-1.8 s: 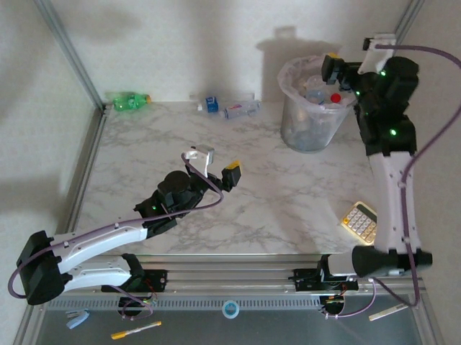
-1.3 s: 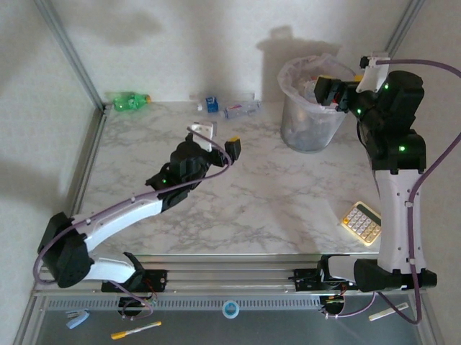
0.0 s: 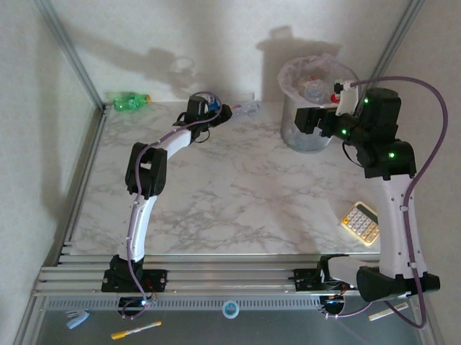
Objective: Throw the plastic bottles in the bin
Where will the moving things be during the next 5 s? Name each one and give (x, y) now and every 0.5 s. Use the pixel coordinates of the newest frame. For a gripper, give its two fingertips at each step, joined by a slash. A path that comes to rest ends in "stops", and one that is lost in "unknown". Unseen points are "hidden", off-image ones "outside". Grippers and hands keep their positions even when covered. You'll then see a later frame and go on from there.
clear bottle with pink label: (241, 110) (241, 110) (244, 109) (246, 108) (247, 108) (247, 108) stops
robot's left gripper: (214, 120)/(230, 112) (220, 121)/(232, 110) (226, 117)/(232, 108) (229, 114)/(232, 110) (226, 118)/(233, 110) (227, 112)/(235, 102) (230, 115)/(239, 106) (234, 117)/(237, 113) (231, 125)/(234, 120) (224, 129)/(229, 123) (215, 122)/(222, 115)
robot's right gripper: (298, 112)/(324, 110) (294, 115)/(320, 112) (293, 118)/(319, 115) (293, 121)/(318, 117) (293, 121)/(319, 117) (288, 121)/(312, 120) (281, 122)/(305, 122) (258, 128)/(276, 132) (244, 127)/(257, 133) (238, 110)/(252, 116) (236, 102)/(250, 112)

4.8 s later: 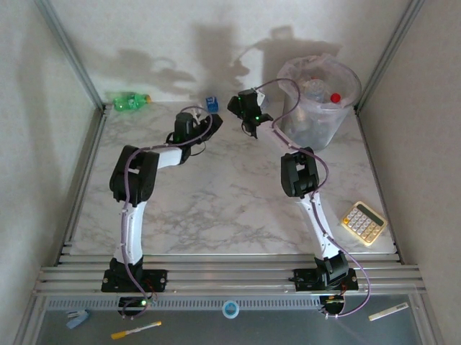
clear bottle with blue label: (224, 103) (224, 103) (224, 103) (217, 106) (209, 109) (200, 111) (189, 113) (179, 114) (176, 114) (173, 114) (171, 114)
clear bottle with pink label: (251, 107) hidden (252, 108) (242, 111) (232, 115) (226, 118) (223, 122) (219, 125) (214, 127) (209, 130) (205, 132)
robot's left gripper: (217, 126)/(223, 120) (213, 119)/(221, 113) (209, 121)/(217, 115) (206, 130)/(215, 123) (193, 127)/(204, 119) (190, 128)/(201, 121) (197, 133)/(208, 128) (204, 133)/(213, 128) (211, 134)/(217, 132) (228, 152)/(233, 151) (223, 157)/(230, 156)
robot's right gripper: (235, 102)/(250, 111) (240, 107)/(253, 120) (246, 99)/(255, 113) (246, 103)/(250, 111) (231, 109)/(236, 115) (217, 124)/(225, 128) (214, 134)/(229, 139) (219, 133)/(235, 140) (223, 126)/(237, 136) (223, 129)/(236, 137) (224, 138)/(239, 145)

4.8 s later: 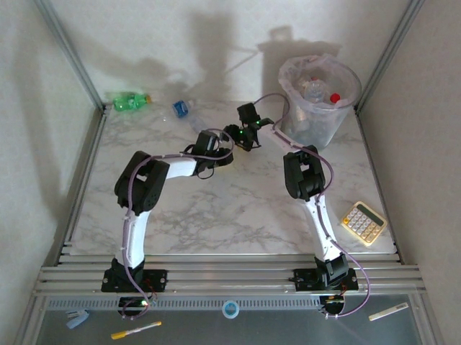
clear bottle with pink label: (205, 132) (206, 132) (205, 132) (202, 133) (213, 120) (248, 87) (306, 69) (338, 66) (328, 76) stops
robot's left gripper: (226, 157)/(232, 156) (211, 133)/(224, 130) (184, 134)/(196, 129) (172, 136)/(187, 130) (158, 137)/(176, 129) (139, 130)/(160, 121) (167, 132)/(189, 127) (166, 132)/(188, 127) (167, 135)/(190, 128) (162, 120)/(184, 112) (164, 112)/(187, 108)
robot's right gripper: (224, 139)/(238, 145) (223, 128)/(239, 135) (213, 124)/(230, 127) (200, 147)/(217, 146) (203, 152)/(211, 150) (226, 122)/(238, 117) (311, 101)/(328, 100) (336, 75)/(351, 76) (323, 87)/(353, 90) (301, 111)/(326, 113) (286, 130)/(309, 131)

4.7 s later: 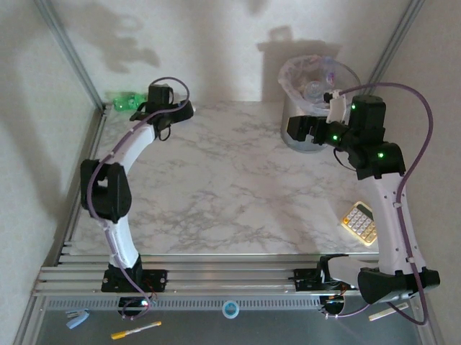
clear bottle with blue label: (169, 114) (169, 114) (170, 113) (171, 112) (172, 111) (168, 109) (169, 108) (171, 106) (173, 110) (175, 115) (188, 118)
robot's left gripper: (164, 115)/(187, 108) (163, 108)/(186, 108) (162, 114)/(182, 121) (165, 114)/(184, 122) (177, 125)/(196, 126) (152, 105)/(167, 93) (165, 112)/(174, 95) (166, 117)/(176, 99) (173, 120)/(187, 105) (175, 121)/(185, 114) (183, 132)/(192, 128)
robot's right gripper: (290, 122)/(314, 122) (283, 135)/(306, 135) (272, 143)/(293, 143) (258, 146)/(279, 144) (257, 148)/(279, 146) (257, 150)/(279, 147) (256, 151)/(278, 147) (257, 154)/(278, 149) (257, 157)/(278, 151) (257, 156)/(278, 151) (257, 151)/(278, 147)

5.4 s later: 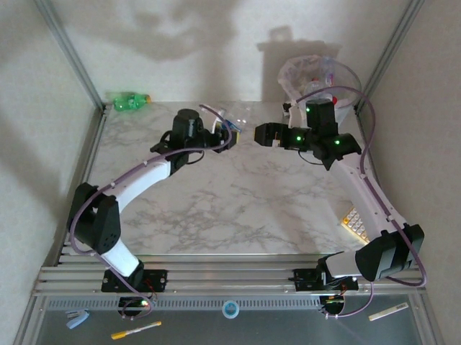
clear bottle with blue label: (236, 121) (261, 136) (288, 115) (315, 93) (353, 61) (348, 52) (310, 58) (313, 61) (316, 65) stops
robot's left gripper: (227, 129)/(237, 133) (252, 146)/(260, 153) (260, 148)/(268, 157) (233, 131)/(250, 140) (211, 137)/(229, 139) (204, 134)/(222, 135) (200, 137)/(219, 137) (193, 142)/(214, 140) (159, 133)/(180, 124) (131, 125)/(150, 112) (129, 122)/(138, 105)
robot's right gripper: (254, 134)/(273, 137) (259, 133)/(275, 139) (260, 133)/(268, 138) (290, 100)/(302, 101) (347, 57)/(370, 54) (338, 45)/(361, 41) (317, 36)/(348, 35) (333, 53)/(369, 52) (325, 85)/(357, 85) (315, 105)/(343, 104) (296, 112)/(322, 111)

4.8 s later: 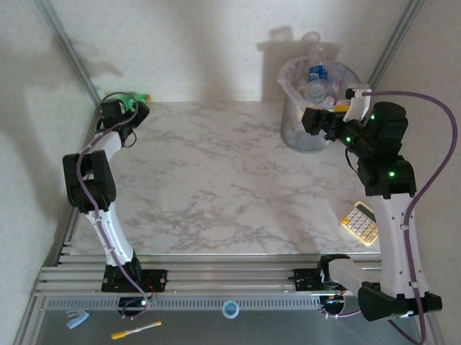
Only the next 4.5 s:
green plastic bottle: (130, 102) (130, 102) (131, 102) (136, 102) (148, 103) (181, 105) (188, 105) (193, 105) (206, 107) (215, 107)
robot's left gripper: (130, 125)/(144, 109) (125, 120)/(130, 102) (127, 114)/(128, 96) (128, 106)/(125, 89) (150, 103)/(148, 88) (168, 104)/(168, 91) (175, 106)/(179, 93) (181, 106)/(184, 95) (193, 110)/(198, 101) (204, 115)/(209, 107)
robot's right gripper: (307, 109)/(334, 108) (272, 124)/(297, 118) (262, 126)/(286, 118) (259, 123)/(283, 115) (258, 124)/(281, 116) (258, 128)/(281, 119) (252, 132)/(273, 128) (233, 132)/(251, 131) (221, 125)/(237, 128) (222, 115)/(236, 122)

